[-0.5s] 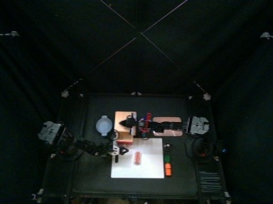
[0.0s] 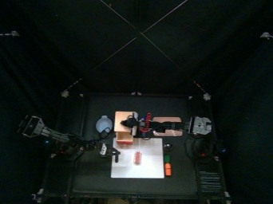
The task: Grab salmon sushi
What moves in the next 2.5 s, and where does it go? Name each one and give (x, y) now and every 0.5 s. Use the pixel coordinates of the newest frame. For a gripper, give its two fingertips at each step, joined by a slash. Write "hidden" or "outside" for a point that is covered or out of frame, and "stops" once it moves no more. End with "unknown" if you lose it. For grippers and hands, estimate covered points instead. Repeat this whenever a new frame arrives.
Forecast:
left gripper: (120, 153)/(120, 152) (118, 147)/(118, 146) (117, 140)/(117, 139) (116, 136)/(116, 135) stops
right gripper: (120, 123)/(120, 124) (131, 131)/(131, 132) (141, 139)/(142, 140) (146, 144)/(147, 145) (144, 144)/(145, 145) (143, 144)/(143, 145)

